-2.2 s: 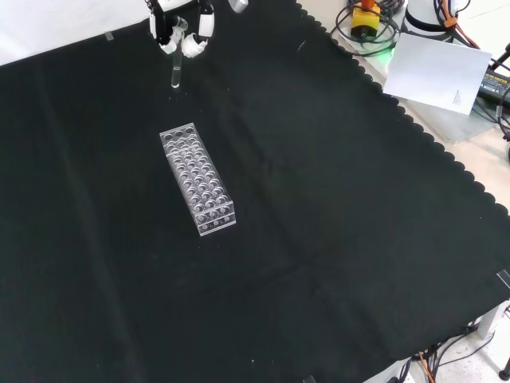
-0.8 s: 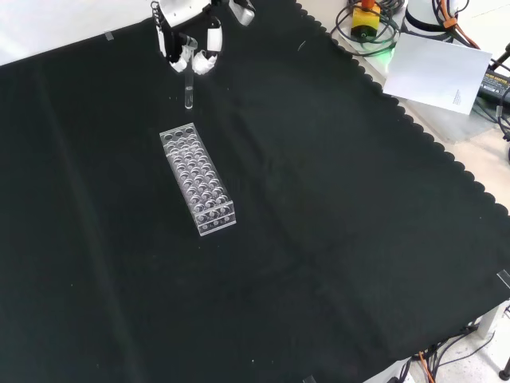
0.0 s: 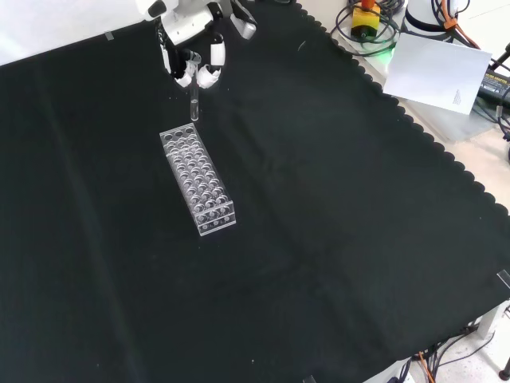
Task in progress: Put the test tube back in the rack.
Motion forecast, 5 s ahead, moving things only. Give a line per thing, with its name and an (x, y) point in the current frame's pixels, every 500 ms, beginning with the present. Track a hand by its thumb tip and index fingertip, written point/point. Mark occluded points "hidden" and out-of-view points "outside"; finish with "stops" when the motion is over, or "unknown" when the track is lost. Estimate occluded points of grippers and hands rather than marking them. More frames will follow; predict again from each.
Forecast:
clear test tube: (194, 88) (194, 91) (194, 96) (193, 96) (191, 97) (192, 96) (191, 98) (191, 101) (190, 103) (189, 101) (188, 99)
white robot hand: (203, 82)/(186, 81) (202, 85)/(186, 85) (202, 91)/(185, 90) (200, 92)/(183, 92) (199, 94)/(182, 93) (199, 92)/(182, 91) (199, 94)/(182, 94) (198, 97)/(182, 97) (197, 99)/(181, 99) (196, 98)/(180, 97) (195, 96)/(178, 95)

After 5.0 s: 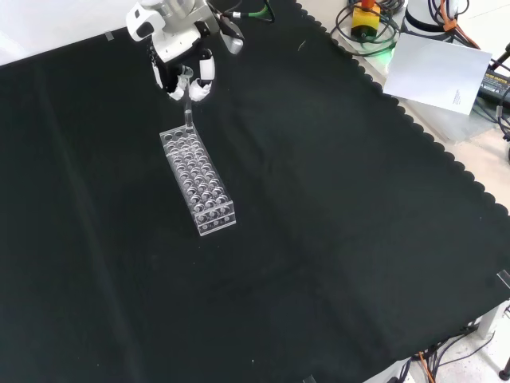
clear test tube: (188, 99) (188, 101) (189, 105) (188, 104) (187, 102) (186, 100) (187, 101) (189, 105) (191, 109) (194, 112) (196, 114)
white robot hand: (195, 96)/(178, 95) (196, 98)/(179, 97) (196, 101)/(180, 101) (196, 101)/(180, 100) (195, 99)/(178, 98) (193, 97)/(177, 96) (194, 97)/(177, 97) (197, 101)/(181, 101) (200, 105)/(184, 105) (203, 108)/(187, 108) (204, 111)/(188, 110)

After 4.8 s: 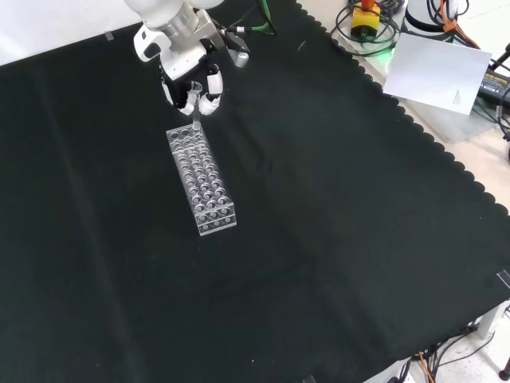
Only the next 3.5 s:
clear test tube: (196, 113) (196, 116) (196, 116) (199, 121) (201, 127) stops
white robot hand: (205, 109)/(189, 109) (202, 113)/(187, 112) (202, 113)/(187, 112) (205, 118)/(190, 117) (208, 123)/(193, 123) (207, 112)/(181, 111) (205, 98)/(166, 94) (203, 87)/(153, 81)

